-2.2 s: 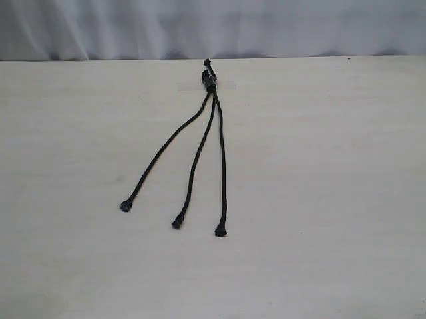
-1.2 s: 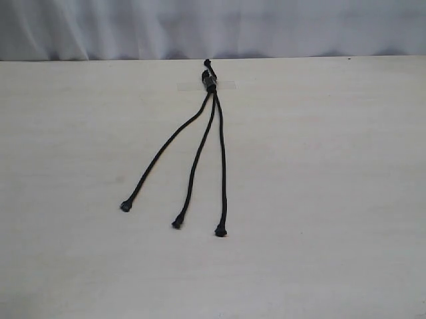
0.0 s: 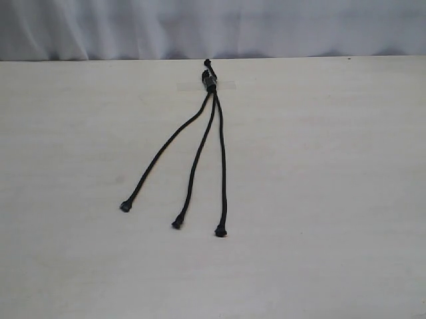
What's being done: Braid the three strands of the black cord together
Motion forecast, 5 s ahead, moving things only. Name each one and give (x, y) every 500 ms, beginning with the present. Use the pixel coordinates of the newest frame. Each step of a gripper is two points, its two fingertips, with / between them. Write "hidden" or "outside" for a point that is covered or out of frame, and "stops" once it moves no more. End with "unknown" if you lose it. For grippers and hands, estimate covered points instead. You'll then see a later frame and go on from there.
black three-strand cord: (197, 150) (197, 150) (197, 150) (197, 150) (197, 150) (193, 147) (189, 146) (191, 148) (195, 149) (200, 151) (206, 150)
robot's left gripper: outside outside (43, 210)/(43, 210) (52, 214)/(52, 214) (29, 164)/(29, 164) (25, 162)/(25, 162) (25, 156)/(25, 156) stops
robot's right gripper: outside (416, 143)/(419, 144) (313, 154)/(316, 155) (196, 176)/(199, 175) (177, 202)/(199, 199) (171, 189)/(174, 188) (118, 169)/(122, 170) (171, 195)/(176, 194) (172, 179)/(193, 174) (177, 195)/(197, 192) (202, 176)/(205, 175)

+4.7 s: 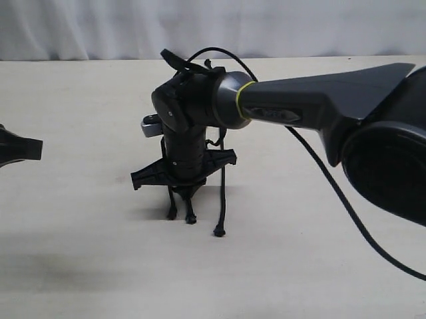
black three-strand cord: (202, 152) (209, 149) (215, 149) (221, 150) (227, 150) (227, 149) (224, 145) (222, 145) (222, 148) (224, 145) (230, 140)
robot's left gripper: (25, 154)/(25, 154) (26, 156)/(26, 156) (68, 175)/(69, 175) (161, 160)/(161, 160) (230, 188)/(236, 191) (232, 212)/(253, 225) (215, 161)/(216, 162) (171, 179)/(186, 187) (94, 137)/(119, 144) (86, 154)/(112, 160) (98, 175)/(124, 177)
robot's right gripper: (185, 193)/(189, 192) (234, 174)/(236, 173) (265, 193)/(268, 193) (274, 169)/(294, 169) (327, 161)/(347, 168) (323, 170)/(343, 178) (315, 165)/(334, 174) (236, 168)/(256, 171) (196, 189)/(218, 188) (207, 210)/(214, 206) (265, 153)/(267, 151)

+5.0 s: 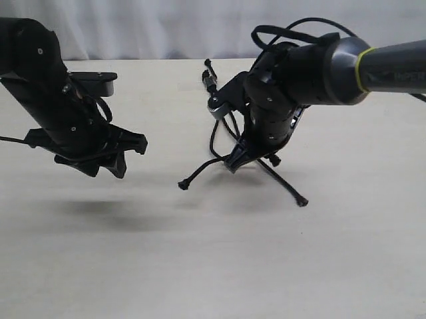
black three-strand cord: (230, 140) (234, 143) (223, 148) (223, 151) stops
robot's left gripper: (98, 175)/(124, 177) (98, 175)/(124, 177) (115, 167)/(121, 167) (155, 194)/(155, 194) (95, 175)/(95, 175) outside outside outside outside outside outside
robot's right gripper: (265, 153)/(267, 151) (281, 167)/(283, 165) (258, 202)/(260, 201) (249, 212)/(256, 211) (281, 182)/(293, 182) (388, 168)/(391, 168) outside outside outside stops

